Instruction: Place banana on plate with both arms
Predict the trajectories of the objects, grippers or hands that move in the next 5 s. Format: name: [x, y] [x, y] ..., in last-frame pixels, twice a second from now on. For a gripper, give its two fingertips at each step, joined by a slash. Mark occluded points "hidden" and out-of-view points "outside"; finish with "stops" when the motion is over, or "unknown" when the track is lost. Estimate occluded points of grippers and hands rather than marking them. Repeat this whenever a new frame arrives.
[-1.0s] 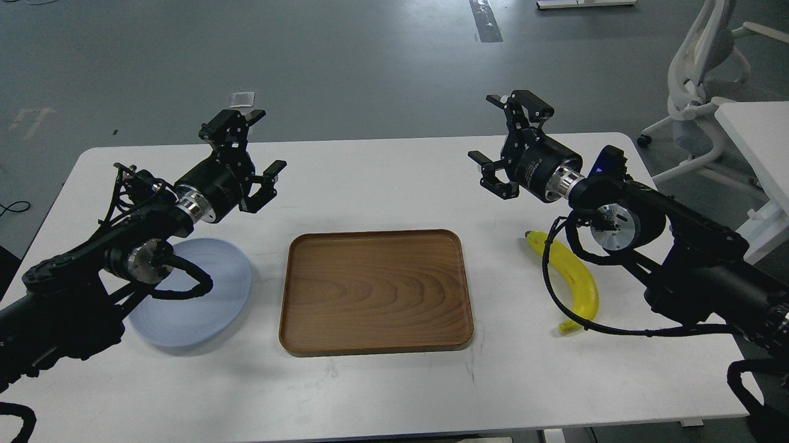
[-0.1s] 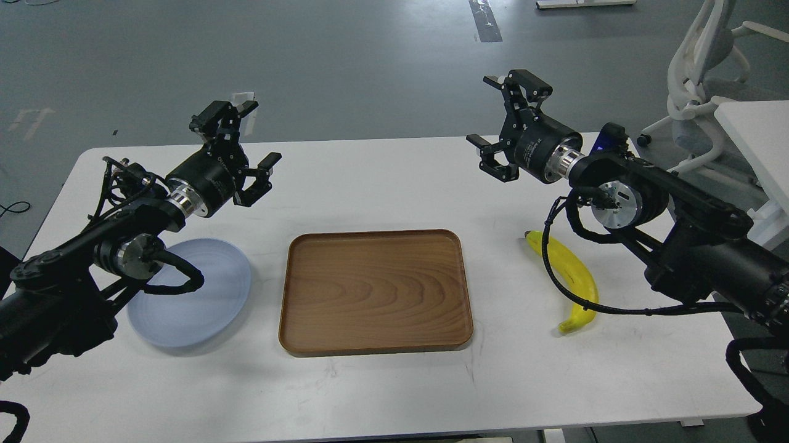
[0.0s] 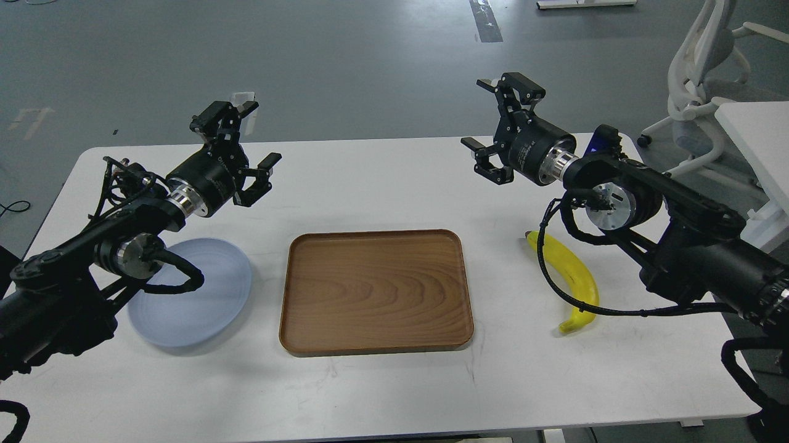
light blue plate: [190, 293] [190, 293] [190, 293] [190, 293] [190, 293] [190, 293] [190, 293] [190, 293] [190, 293] [196, 293] [197, 276]
robot's left gripper: [249, 98]/[273, 146] [254, 99]/[278, 147] [251, 101]/[274, 149] [255, 97]/[275, 145] [267, 97]/[243, 122] [233, 165]/[197, 164] [175, 224]/[134, 221] [151, 262]/[108, 262] [154, 278]/[122, 278] [146, 283]/[146, 283] [148, 251]/[148, 251]
robot's right gripper: [481, 85]/[465, 138] [481, 77]/[465, 131] [477, 84]/[463, 138] [480, 88]/[466, 140] [503, 94]/[485, 145] [535, 106]/[513, 155] [549, 110]/[525, 158] [551, 109]/[526, 157] stops

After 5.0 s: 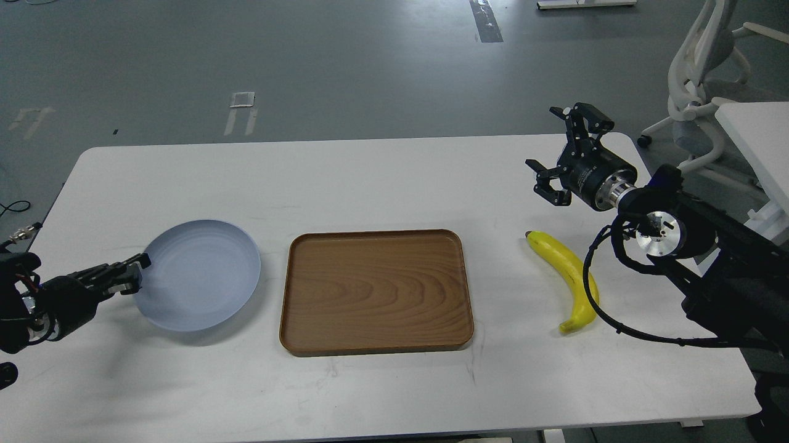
light blue plate: [197, 276] [340, 276] [387, 282] [382, 287] stops
yellow banana: [571, 277] [571, 277] [571, 277] [571, 277] [571, 277] [571, 277] [571, 277] [524, 236] [399, 255] [399, 271] [399, 269]
robot's left gripper: [150, 249]/[150, 249] [314, 236]/[314, 236] [354, 242]/[354, 242] [362, 244]/[331, 231] [328, 48]/[321, 90] [248, 4]/[273, 60] [230, 31]/[258, 85] [234, 35]/[261, 88] [229, 34]/[256, 87] stops
robot's right gripper: [558, 106]/[533, 155] [591, 60]/[558, 111] [610, 53]/[575, 105] [611, 52]/[576, 104] [590, 75]/[577, 128] [567, 236]/[603, 229] [566, 278]/[573, 275] [508, 227]/[508, 227] [395, 250]/[395, 250] [392, 283]/[406, 253] [376, 169]/[411, 159]

